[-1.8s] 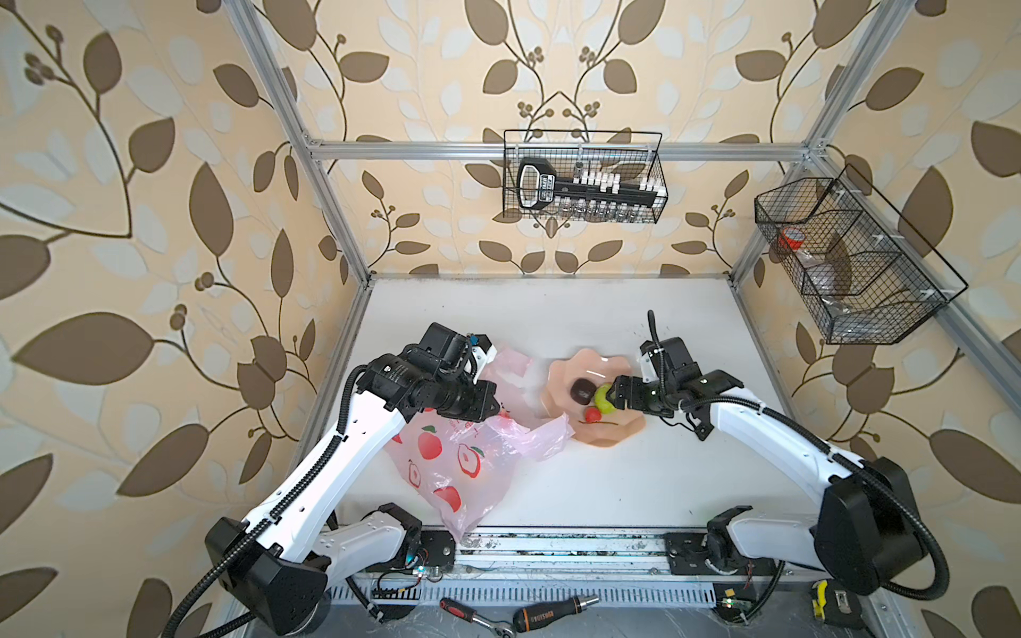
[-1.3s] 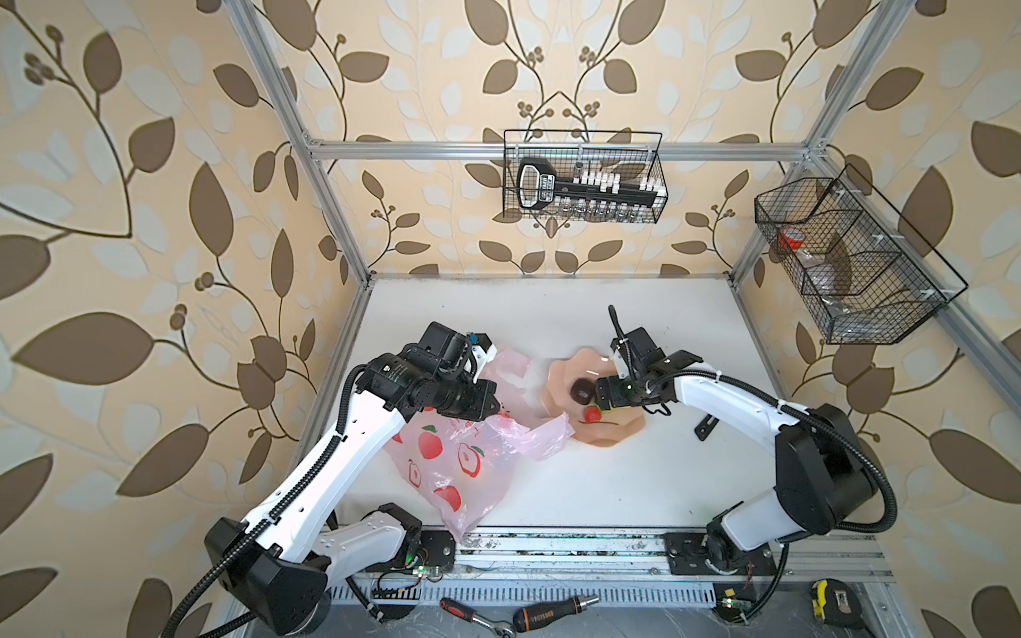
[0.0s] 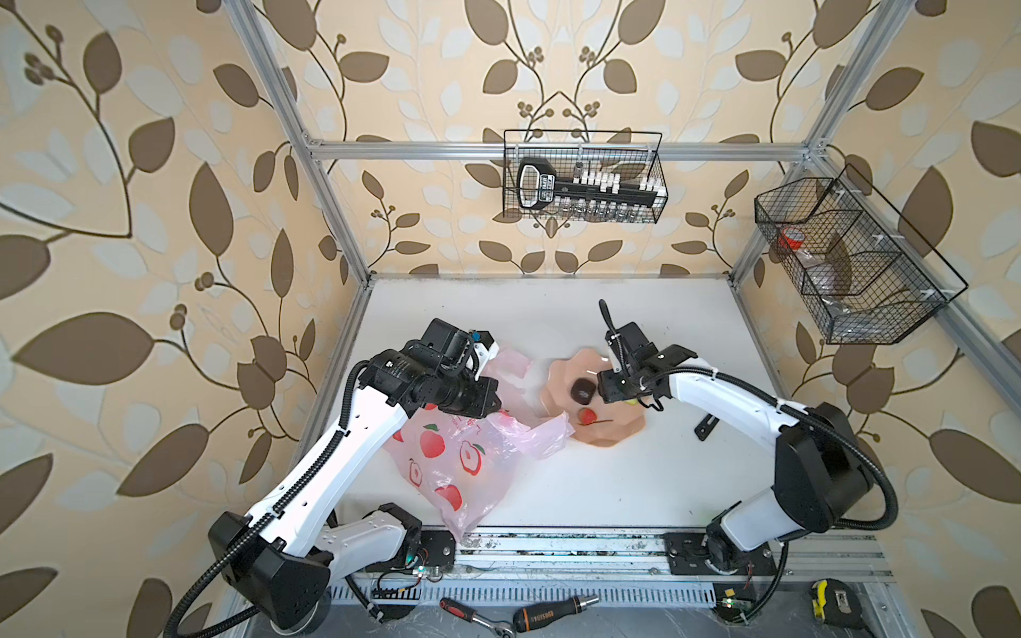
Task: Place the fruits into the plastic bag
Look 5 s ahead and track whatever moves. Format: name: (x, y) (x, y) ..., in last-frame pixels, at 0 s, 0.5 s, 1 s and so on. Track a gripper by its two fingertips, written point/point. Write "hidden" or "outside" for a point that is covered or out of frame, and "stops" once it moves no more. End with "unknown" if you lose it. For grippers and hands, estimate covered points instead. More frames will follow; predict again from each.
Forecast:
green fruit: hidden (598, 365) (554, 379) (518, 391) hidden hidden hidden hidden hidden hidden hidden
right gripper: (600, 384)/(606, 402) (584, 359)/(590, 368) (540, 370)/(550, 382) (504, 382)/(516, 396) (492, 400)/(502, 413) (493, 393)/(504, 408) (503, 379)/(515, 404) (524, 364)/(536, 381) (550, 364)/(561, 378) (568, 377)/(578, 396) (569, 383)/(581, 403)

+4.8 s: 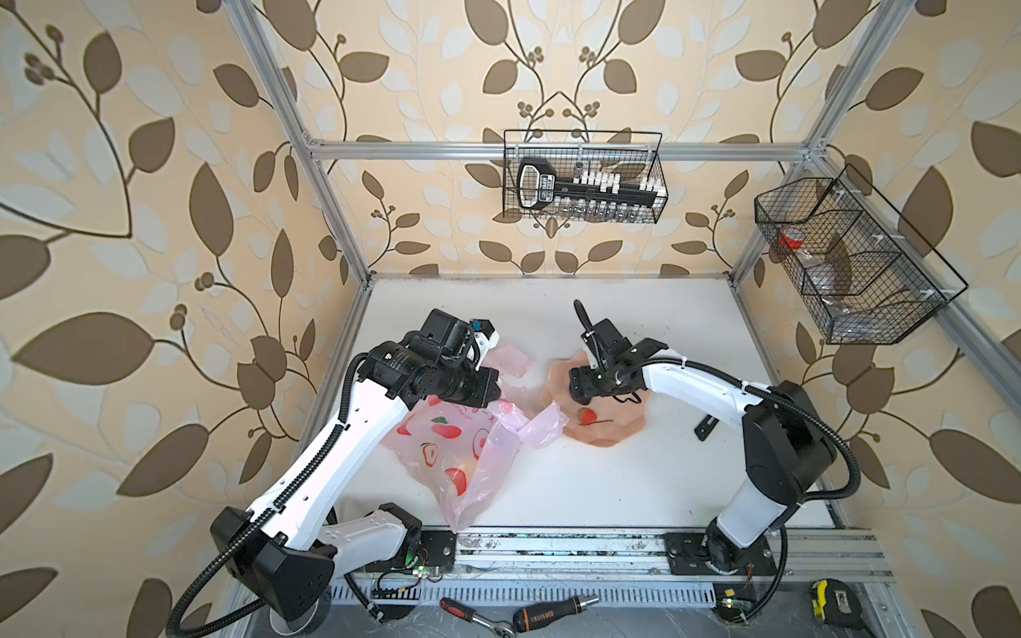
dark purple fruit: (582, 391) (582, 391) (582, 391) (583, 377) (565, 368) (534, 371) hidden hidden hidden hidden hidden
right gripper: (570, 381)/(581, 402) (568, 384)/(581, 404) (570, 386)/(582, 404) (575, 371)/(583, 387) (557, 361)/(567, 376) (526, 363)/(539, 378) (499, 383)/(509, 397) (493, 387)/(503, 403) (500, 379)/(513, 402) (509, 375)/(526, 387) (545, 374)/(556, 386)

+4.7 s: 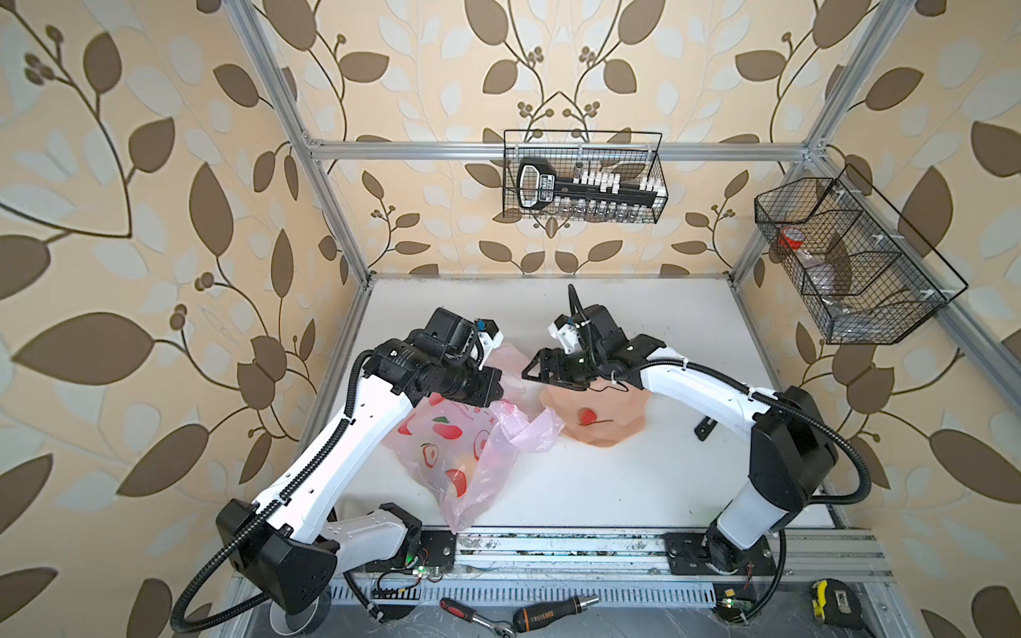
small red cherry: (587, 416) (587, 416) hidden hidden hidden hidden (581, 378) (561, 370) (531, 369) hidden hidden
right gripper: (522, 373)/(536, 380) (566, 375)/(573, 391) (570, 395)/(579, 412) (574, 409)/(582, 424) (576, 410)/(582, 419) (574, 396)/(580, 404) (573, 381)/(578, 388) (554, 366)/(560, 373) (525, 364)/(532, 372) (511, 375)/(520, 389) (501, 386)/(514, 407)

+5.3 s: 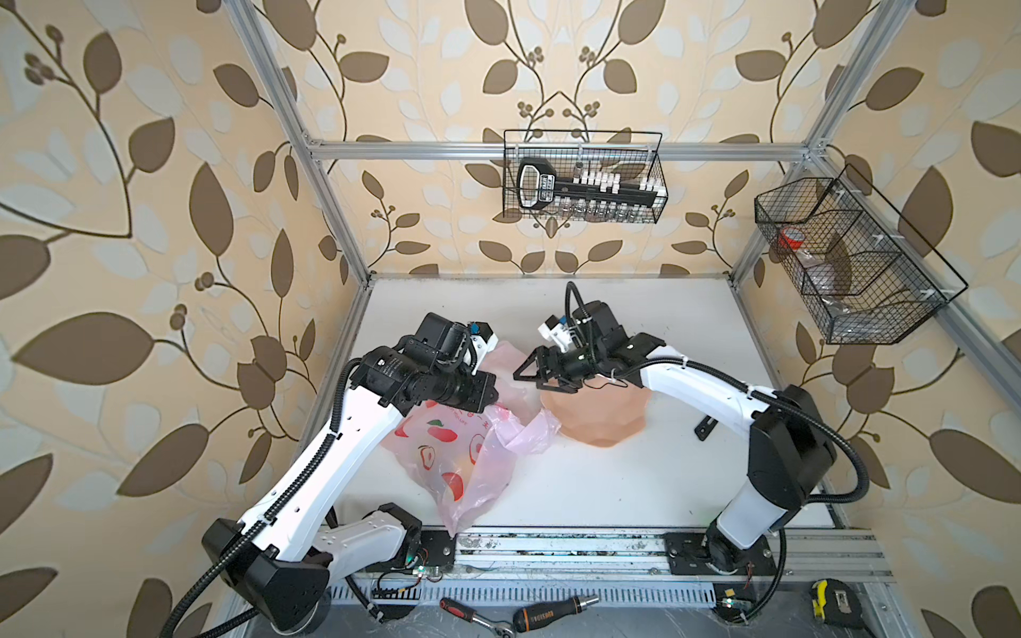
pink plastic bag: (466, 435) (466, 438) (466, 440) (466, 435) (467, 437) (468, 430) (474, 404) (501, 358) stops
left gripper: (498, 397)/(498, 397) (498, 402)/(497, 403) (503, 407)/(499, 410) (514, 325)/(503, 343) (533, 340)/(517, 365) (510, 361)/(497, 377) (470, 330)/(467, 332) (452, 304)/(453, 310) (430, 299)/(437, 317) (408, 293)/(422, 324) (413, 340)/(427, 374)
right gripper: (512, 376)/(534, 388) (555, 368)/(577, 388) (533, 412)/(555, 435) (538, 427)/(541, 431) (542, 435)/(546, 439) (542, 425)/(545, 429) (537, 379)/(540, 383) (548, 317)/(552, 323) (593, 300)/(605, 316) (638, 284)/(658, 308) (666, 319)/(678, 345)

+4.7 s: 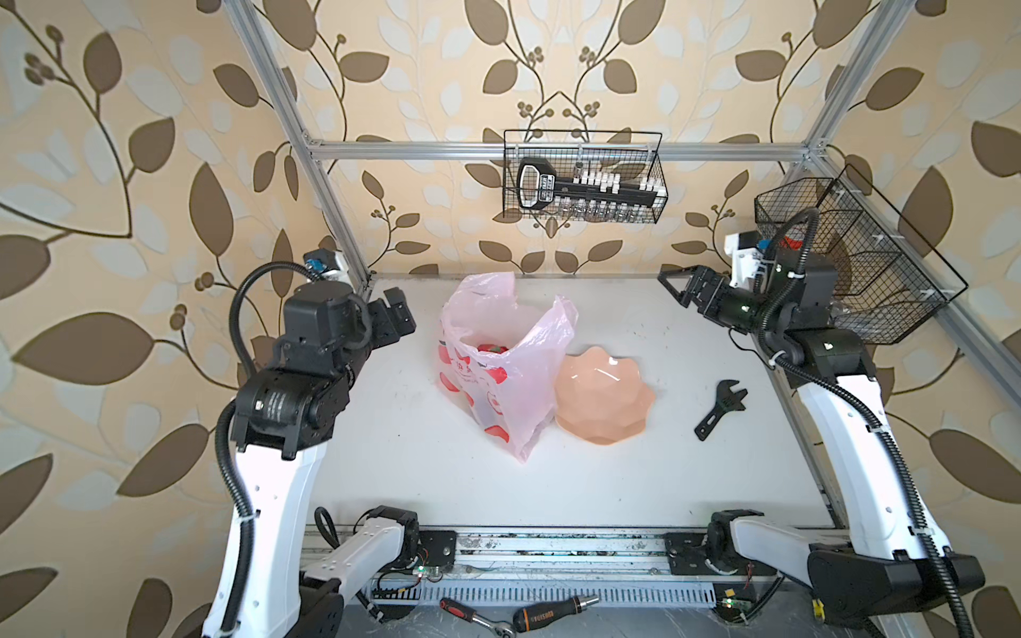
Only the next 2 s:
left gripper: (397, 290)/(415, 327) (428, 384)/(437, 415) (442, 382)/(449, 409) (456, 383)/(459, 410) (456, 376)/(459, 404)
right gripper: (659, 276)/(683, 305) (672, 357)/(673, 381) (669, 371)/(668, 398) stops

